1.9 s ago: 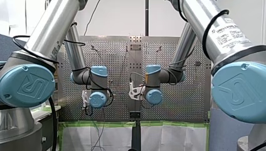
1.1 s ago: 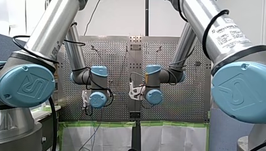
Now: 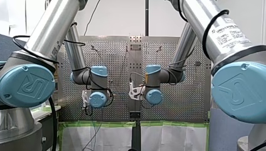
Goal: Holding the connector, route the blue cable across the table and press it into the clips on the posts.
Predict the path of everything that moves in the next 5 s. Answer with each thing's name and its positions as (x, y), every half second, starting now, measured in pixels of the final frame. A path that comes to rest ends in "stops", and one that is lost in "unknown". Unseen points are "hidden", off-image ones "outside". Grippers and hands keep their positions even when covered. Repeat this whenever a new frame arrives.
robot's left gripper: (108, 91) (108, 91) (108, 91) (108, 91) (108, 91) (108, 91) (108, 91) (108, 91) (108, 91) (107, 89) (105, 87)
robot's right gripper: (142, 90) (142, 90) (142, 90) (142, 90) (142, 90) (142, 90) (142, 90) (142, 90) (142, 90) (141, 93) (141, 102)

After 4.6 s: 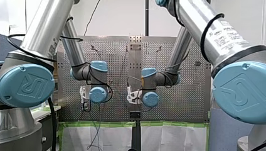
thin blue cable with connector: (101, 118) (101, 114) (101, 110) (101, 105) (97, 99) (95, 94) (92, 92) (90, 90) (88, 89) (87, 89) (86, 89)
robot's left gripper: (106, 88) (105, 87) (106, 85) (103, 73) (98, 62) (94, 58) (90, 54) (86, 51) (84, 47) (82, 46) (84, 48)
robot's right gripper: (141, 94) (142, 103) (134, 92) (129, 72) (124, 61) (121, 56) (118, 52) (115, 53) (112, 46) (109, 45) (110, 45)

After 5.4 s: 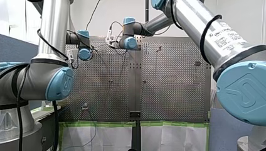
robot's left gripper: (86, 51) (85, 51) (82, 56) (84, 56) (85, 55) (87, 48) (93, 40) (97, 44) (100, 45) (101, 47) (100, 47)
robot's right gripper: (111, 45) (113, 45) (114, 46) (114, 46) (114, 46) (115, 46) stops

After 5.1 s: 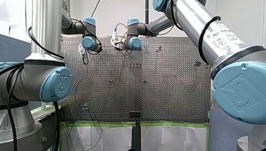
thin blue cable with connector: (89, 90) (89, 90) (89, 91) (89, 94) (89, 98) (91, 99) (94, 98) (96, 97) (95, 95) (94, 88) (94, 85)
robot's left gripper: (100, 48) (100, 48) (98, 52) (99, 59) (101, 69) (102, 78) (103, 81) (103, 81) (101, 84) (102, 79) (102, 80)
robot's right gripper: (117, 47) (117, 47) (116, 49) (117, 57) (120, 69) (121, 78) (122, 80) (124, 81) (125, 80) (128, 80) (130, 80)

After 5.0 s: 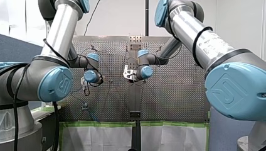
thin blue cable with connector: (94, 85) (94, 85) (94, 85) (94, 85) (95, 84) (96, 84) (95, 84) (95, 84) (95, 84) (95, 83) (98, 80)
robot's left gripper: (102, 80) (103, 81) (103, 82) (108, 76) (117, 76) (120, 79) (122, 81) (121, 82) (121, 80) (119, 76) (118, 67)
robot's right gripper: (130, 80) (130, 80) (130, 80) (130, 80) (132, 79) (133, 78) (133, 78) (133, 78) (133, 78) (133, 70) (134, 57)

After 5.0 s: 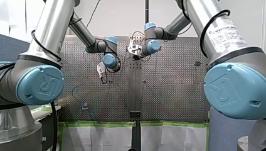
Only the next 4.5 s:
thin blue cable with connector: (98, 80) (101, 77) (101, 76) (102, 77) (104, 77) (104, 76) stops
robot's left gripper: (118, 67) (117, 54) (117, 48) (119, 50) (119, 51) (119, 51) (119, 54) (119, 51) (118, 46) (124, 41)
robot's right gripper: (134, 57) (134, 42) (137, 41) (138, 46) (141, 47) (144, 47) (144, 47) (145, 47) (147, 47) (149, 44)

